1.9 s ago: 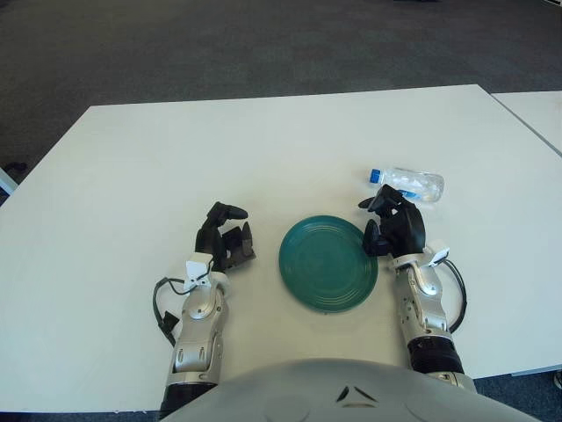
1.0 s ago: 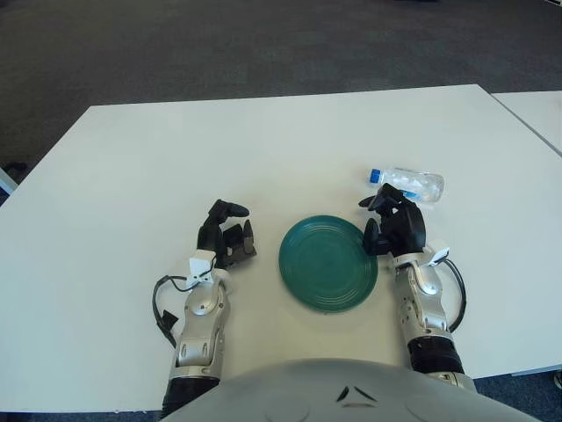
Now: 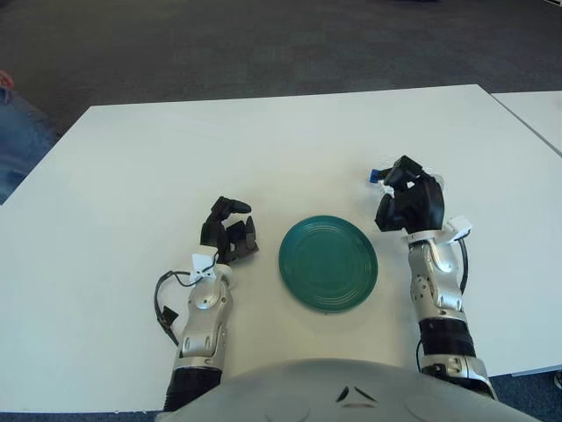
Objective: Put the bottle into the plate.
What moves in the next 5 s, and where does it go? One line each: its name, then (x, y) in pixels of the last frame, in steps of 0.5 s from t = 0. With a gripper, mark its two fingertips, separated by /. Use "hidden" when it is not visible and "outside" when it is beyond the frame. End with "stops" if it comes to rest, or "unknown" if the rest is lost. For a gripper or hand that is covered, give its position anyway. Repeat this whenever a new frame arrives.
left gripper: (250, 217)/(251, 209) (251, 215)/(252, 208) (251, 214)/(252, 207) (250, 214)/(251, 207) (249, 213)/(250, 207) (253, 214)/(254, 207) (259, 215)/(259, 208) (263, 215)/(263, 208) stops
right gripper: (387, 195)/(376, 176) (399, 183)/(398, 167) (405, 179)/(410, 158) (402, 187)/(404, 149) (399, 195)/(398, 141) (398, 201)/(394, 143) (397, 206)/(390, 149) (396, 209)/(387, 153) (393, 210)/(386, 156) (391, 209)/(386, 156) (389, 202)/(386, 152)

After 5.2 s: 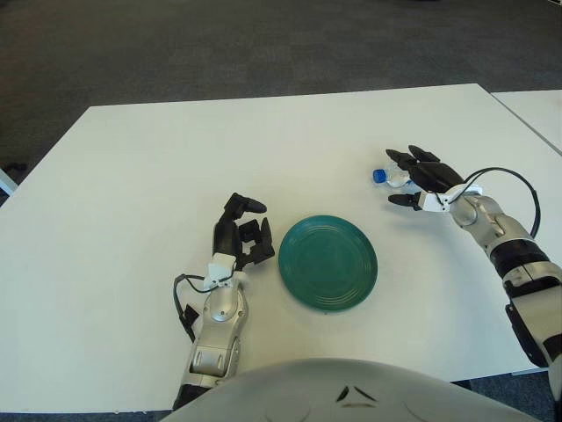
right gripper: (388, 199)/(385, 150) (384, 195)/(382, 148) (381, 192)/(379, 147) (378, 190)/(377, 148) (375, 188)/(375, 149) (374, 191)/(377, 160) (373, 194)/(380, 172) (376, 197)/(383, 177) (379, 201)/(381, 181) stops

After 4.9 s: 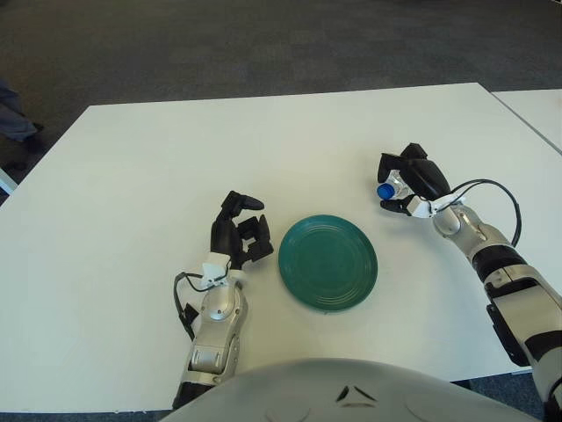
clear plastic bottle with blue cap: (407, 178) (404, 178) (386, 173) (364, 189) (349, 201) (353, 212) (353, 214) (351, 222) (348, 232) (347, 238) (348, 219)
round green plate: (328, 264) (328, 264) (328, 264) (328, 264) (328, 264) (328, 264) (326, 267) (321, 277) (315, 289) (311, 296) (311, 296)
left gripper: (263, 215)/(263, 207) (263, 216)/(263, 208) (263, 216)/(264, 209) (262, 216)/(264, 209) (257, 214)/(258, 206) (253, 213)/(254, 206) stops
right gripper: (380, 204)/(381, 182) (382, 201)/(383, 178) (386, 187)/(388, 166) (380, 198)/(378, 176) (364, 221)/(360, 200) (357, 239)/(350, 218) (357, 242)/(349, 220) (356, 256)/(347, 233) (355, 273)/(345, 250) (351, 282)/(342, 259) (345, 253)/(341, 229)

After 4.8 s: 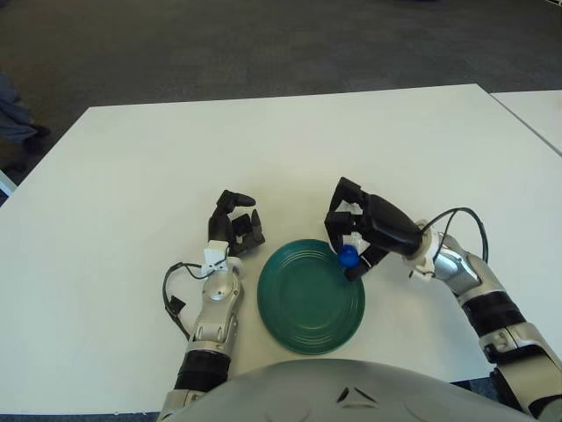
clear plastic bottle with blue cap: (350, 233) (344, 199) (342, 184) (342, 171) (337, 166) (343, 155) (336, 158) (336, 171) (332, 201) (332, 209) (338, 206)
right gripper: (347, 275)/(338, 252) (343, 219)/(344, 195) (345, 196)/(346, 174) (347, 178)/(347, 156) (348, 170)/(349, 148) (351, 163)/(352, 139) (352, 167)/(353, 141) (352, 186)/(353, 161) (357, 214)/(354, 189) (351, 231)/(354, 205) (349, 235)/(358, 208)

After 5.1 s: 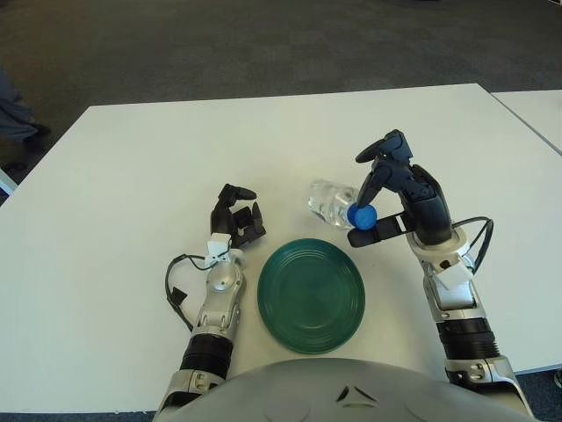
clear plastic bottle with blue cap: (339, 205) (337, 206) (338, 206) (342, 209) (348, 226) (355, 244) (353, 239) (351, 236) (347, 237) (342, 238) (341, 236)
round green plate: (311, 296) (311, 296) (311, 296) (311, 293) (310, 277) (310, 260) (308, 275) (306, 285) (304, 288) stops
right gripper: (349, 236)/(359, 208) (348, 236)/(359, 208) (349, 235)/(360, 208) (352, 239)/(362, 212) (359, 266)/(359, 241) (366, 294)/(357, 269) (361, 287)/(350, 263) (358, 283)/(347, 260) (355, 285)/(345, 262) stops

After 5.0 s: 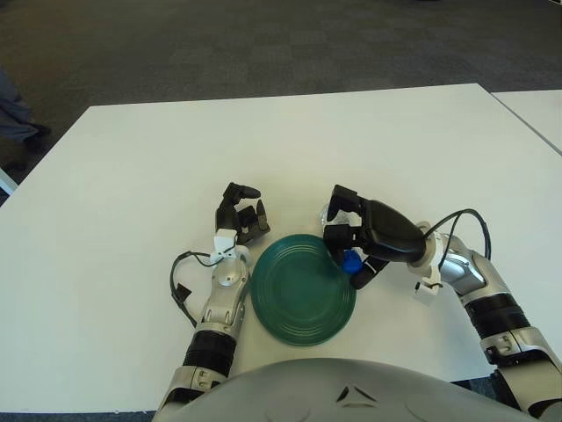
clear plastic bottle with blue cap: (341, 236) (341, 238) (345, 241) (349, 243) (350, 244) (352, 246) (356, 243) (370, 243) (385, 243) (391, 244) (385, 242)
right gripper: (352, 284)/(341, 264) (353, 286)/(342, 266) (362, 289)/(341, 272) (371, 292)/(341, 277) (370, 293)/(339, 279) (369, 298)/(334, 283) (364, 300)/(321, 278) (369, 282)/(317, 249) (377, 259)/(317, 216) (386, 243)/(322, 193) (389, 232)/(332, 178)

